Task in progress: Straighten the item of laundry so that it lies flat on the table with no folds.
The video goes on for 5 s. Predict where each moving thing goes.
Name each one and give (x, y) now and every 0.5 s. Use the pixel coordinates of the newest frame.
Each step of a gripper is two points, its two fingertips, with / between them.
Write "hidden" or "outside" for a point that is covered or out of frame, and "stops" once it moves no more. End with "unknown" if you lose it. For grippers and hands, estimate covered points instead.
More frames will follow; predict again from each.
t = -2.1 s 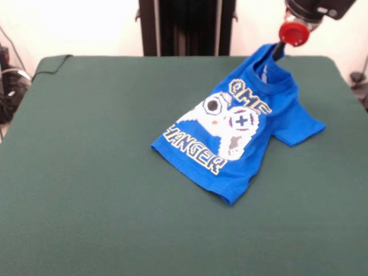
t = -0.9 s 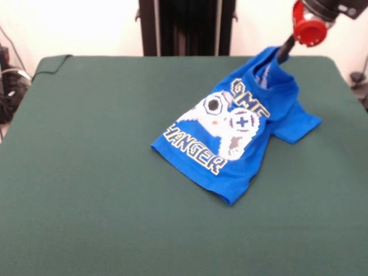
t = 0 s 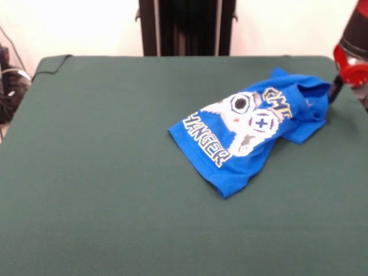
blue printed T-shirt: (251, 126) (255, 126) (258, 126) stops
gripper: (328, 100)/(328, 100) (332, 113)/(332, 113) (341, 125)/(340, 124) (352, 140)/(344, 127) (353, 125)/(347, 112) (350, 56)/(345, 43) (356, 27)/(349, 16) (339, 48)/(332, 38) (323, 65)/(318, 53) (309, 73)/(303, 62) (286, 83)/(282, 71)

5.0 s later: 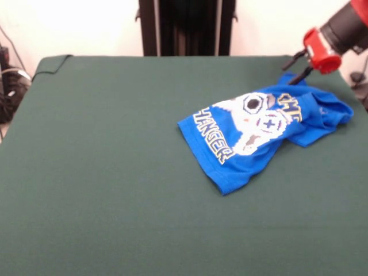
blue printed T-shirt: (260, 126) (259, 127) (260, 126) (261, 126) (262, 125) (261, 121) (257, 116) (251, 114) (250, 103) (255, 78) (257, 82)
gripper: (287, 82)/(282, 70) (280, 91)/(276, 79) (299, 87)/(294, 77) (314, 75)/(314, 75) (314, 75)/(314, 75) (297, 55)/(297, 55) (273, 47)/(273, 47) (247, 53)/(247, 53) (246, 33)/(246, 33) outside (282, 12)/(282, 12)

